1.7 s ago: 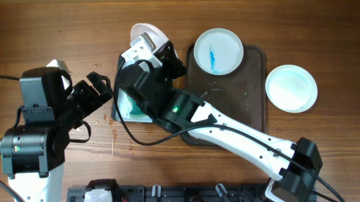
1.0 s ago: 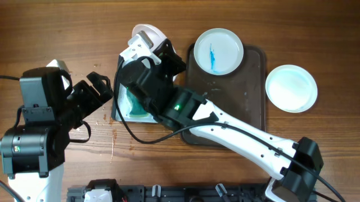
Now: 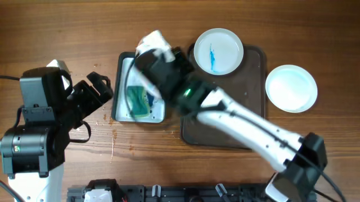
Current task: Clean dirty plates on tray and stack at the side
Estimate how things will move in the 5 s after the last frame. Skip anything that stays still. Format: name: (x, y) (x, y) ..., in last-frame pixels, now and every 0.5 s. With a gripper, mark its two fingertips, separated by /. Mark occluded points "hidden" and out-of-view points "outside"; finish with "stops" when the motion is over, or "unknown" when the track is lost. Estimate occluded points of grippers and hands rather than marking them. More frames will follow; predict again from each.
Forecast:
pale pink plate: (164, 61) (269, 42) (286, 88) (291, 89) stops
white plate with blue smear: (218, 52) (218, 52) (218, 52) (218, 52) (218, 52) (218, 52) (218, 52) (218, 52) (217, 52) (219, 53) (227, 57)
robot's right gripper: (172, 50)/(172, 50) (296, 36)/(296, 37) (307, 104)/(307, 104) (292, 57)/(302, 63) (251, 80)/(251, 80) (266, 79)/(266, 79) (267, 91)/(268, 91) (247, 39)/(262, 39) (237, 49)/(243, 49) (237, 55)/(242, 56) (248, 54)/(248, 54)

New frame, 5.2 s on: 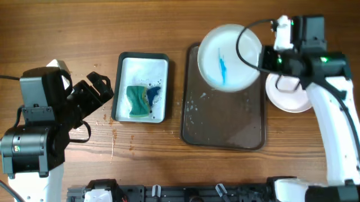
white plate with blue smear: (230, 58) (223, 108) (223, 108) (223, 108) (223, 108) (223, 108) (223, 108) (223, 108) (223, 107) (219, 100) (218, 103)
green and yellow sponge: (138, 102) (138, 102) (139, 103) (140, 106) (140, 104) (140, 104) (138, 99) (137, 93) (146, 88) (197, 81) (213, 101)
robot's left gripper: (80, 100)/(107, 80) (80, 99)/(107, 80) (113, 102)/(130, 93) (143, 111)/(143, 111) (131, 93)/(144, 88) (127, 93)/(143, 88) (139, 103)/(140, 102) (135, 88)/(135, 88) (135, 82)/(135, 82) (196, 78)/(196, 78) (212, 97)/(212, 97)
robot's right gripper: (260, 58)/(260, 58) (243, 106)/(254, 109) (244, 81)/(257, 82) (244, 82)/(256, 83) (244, 82)/(256, 83) (244, 83)/(255, 84) (244, 83)/(256, 84) (240, 89)/(252, 92) (244, 106)/(246, 106) (242, 106)/(242, 106) (241, 107)/(241, 107)

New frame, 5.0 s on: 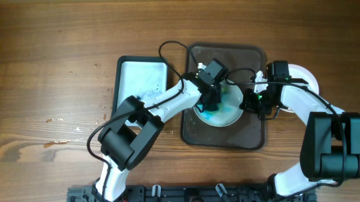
white plate with blue smear: (218, 103) (218, 103) (217, 103) (217, 104) (216, 105) (216, 106) (216, 107) (215, 105) (217, 104) (222, 103) (174, 74)
green and yellow sponge: (213, 101) (210, 102) (206, 104) (202, 105) (210, 105) (218, 105) (218, 103) (187, 94) (161, 93) (145, 103) (143, 100)
robot's left gripper: (212, 97)/(212, 97) (211, 90)/(211, 90) (237, 108)/(237, 108) (200, 101)/(200, 101) (217, 88)/(217, 88) (233, 93)/(233, 93) (215, 104)/(215, 104) (198, 102)/(198, 102) (140, 81)/(140, 81) (130, 97)/(145, 91) (71, 93)/(95, 70)
robot's right gripper: (241, 107)/(241, 107) (241, 108)/(241, 108) (242, 109)/(242, 109) (239, 109)/(240, 109) (242, 108)/(242, 108) (242, 109)/(242, 109) (239, 111)/(239, 111) (238, 111)/(239, 111) (239, 100)/(240, 100) (247, 108)/(247, 108) (201, 69)/(202, 69)

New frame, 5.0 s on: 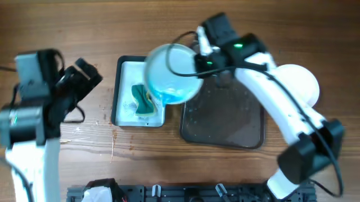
white plate with blue smear: (174, 74) (159, 64) (148, 56) (151, 56) (152, 55) (152, 55) (151, 55) (188, 41) (224, 28) (249, 43) (271, 65)
robot's left gripper: (71, 93)/(95, 70) (63, 99)/(88, 75) stops
robot's right gripper: (201, 69)/(202, 69) (163, 52)/(163, 52) (165, 45)/(165, 45) (165, 44)/(165, 44) (164, 44)/(165, 44) (164, 43)/(164, 43) (162, 43)/(162, 42) (164, 43)/(165, 43) (225, 23)/(225, 23) (325, 99)/(325, 99) (302, 74)/(315, 84)

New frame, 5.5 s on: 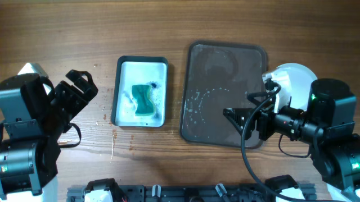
robot's left gripper: (63, 99)/(88, 75) (63, 99)/(88, 75) (63, 99)/(88, 75) (63, 99)/(88, 75) (63, 99)/(88, 75) (55, 77)/(83, 59) (88, 103)/(112, 99) (103, 109)/(125, 105) stops
robot's right gripper: (225, 111)/(248, 96) (243, 109)/(274, 86) (237, 116)/(267, 102) (234, 114)/(262, 101) stops

